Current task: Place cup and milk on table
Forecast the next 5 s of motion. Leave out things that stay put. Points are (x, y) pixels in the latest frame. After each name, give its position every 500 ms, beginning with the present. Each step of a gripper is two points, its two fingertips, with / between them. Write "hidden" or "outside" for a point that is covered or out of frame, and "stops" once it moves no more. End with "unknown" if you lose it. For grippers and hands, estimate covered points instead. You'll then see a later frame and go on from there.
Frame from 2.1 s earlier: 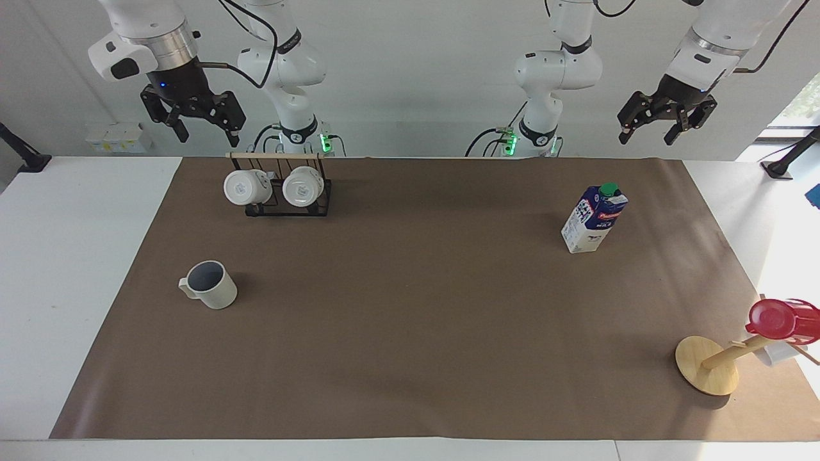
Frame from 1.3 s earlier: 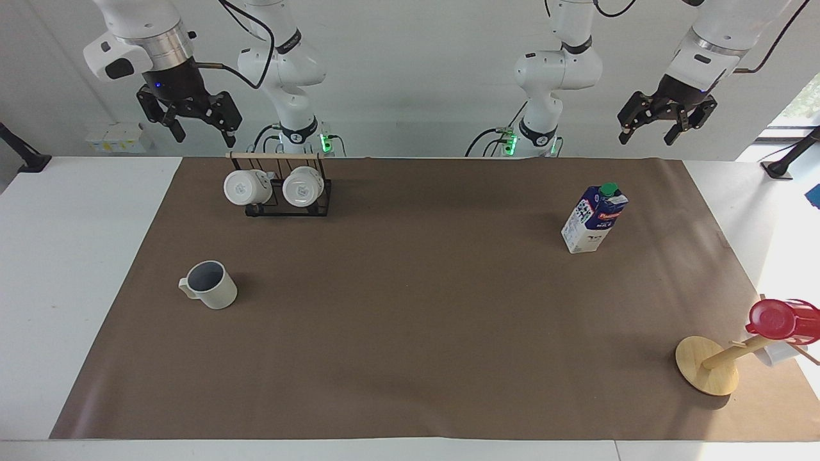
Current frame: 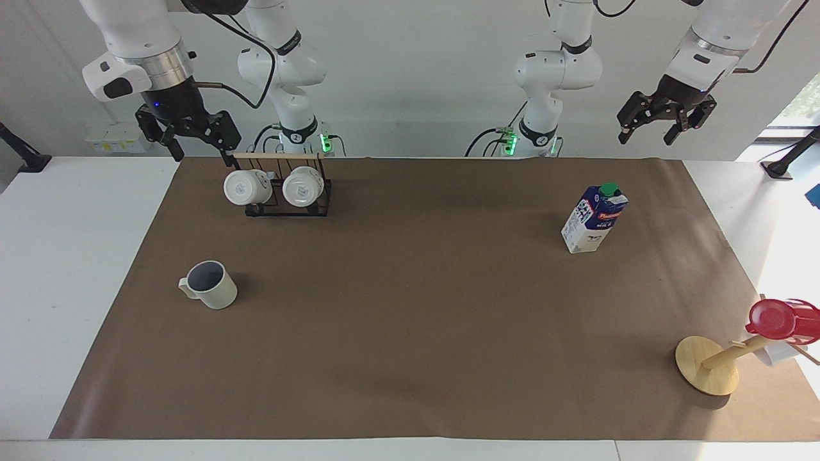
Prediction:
white mug with dark interior: (210, 284) (210, 284) (210, 284) (210, 284) (210, 284) (210, 284) (212, 284) (247, 280) (293, 272) (319, 265) (360, 254)
robot's left gripper: (625, 141)/(667, 141) (625, 140)/(667, 141) (624, 140)/(666, 141) (612, 158)/(652, 158) (600, 178)/(638, 178) (595, 187)/(632, 188) (590, 199)/(626, 200) (592, 200)/(628, 200) (593, 202)/(623, 203) (597, 204)/(617, 204) (602, 200)/(621, 201)
robot's right gripper: (181, 157)/(228, 162) (189, 194)/(234, 198) (196, 229)/(238, 232) (202, 262)/(242, 265) (205, 278)/(242, 279) (220, 283)/(235, 283) (228, 284)/(230, 284) (255, 281)/(257, 281) (314, 269)/(316, 269) (347, 260)/(349, 260) (404, 241)/(406, 241)

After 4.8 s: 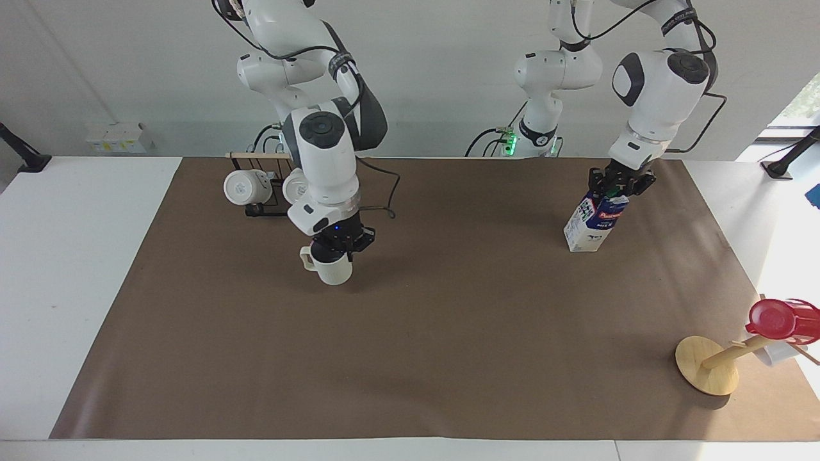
white mug with dark interior: (331, 262) (396, 244) (421, 239) stops
blue and white milk carton: (596, 218) (604, 212) (610, 208) (584, 203) (545, 202) (505, 208) (478, 218) (478, 221) (480, 230) stops
robot's left gripper: (598, 204)/(617, 204) (608, 197)/(626, 197) (615, 184)/(633, 183) (589, 180)/(607, 179) (549, 177)/(566, 175) (501, 188)/(518, 187) (476, 200)/(493, 199) (476, 211)/(492, 209) stops
robot's right gripper: (381, 248)/(382, 248) (429, 236)/(431, 236) (436, 241)/(439, 241) (425, 240)/(454, 242) (392, 224)/(432, 227) (280, 193)/(324, 199) (226, 177)/(271, 182) (217, 168)/(262, 173) stops

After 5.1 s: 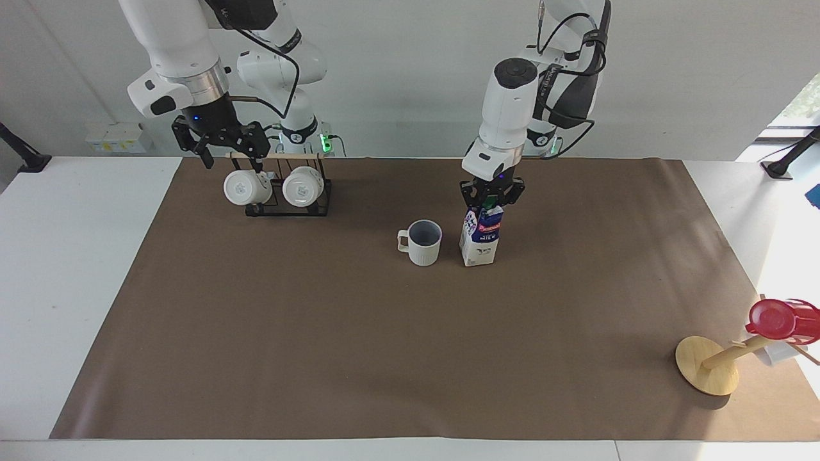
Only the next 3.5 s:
robot's left gripper: (478, 217)/(494, 215) (478, 218)/(495, 216) (478, 218)/(495, 217) (472, 218)/(500, 216) (474, 209)/(513, 207) (538, 186)/(581, 184) (586, 169)/(630, 166) (589, 168)/(632, 165)

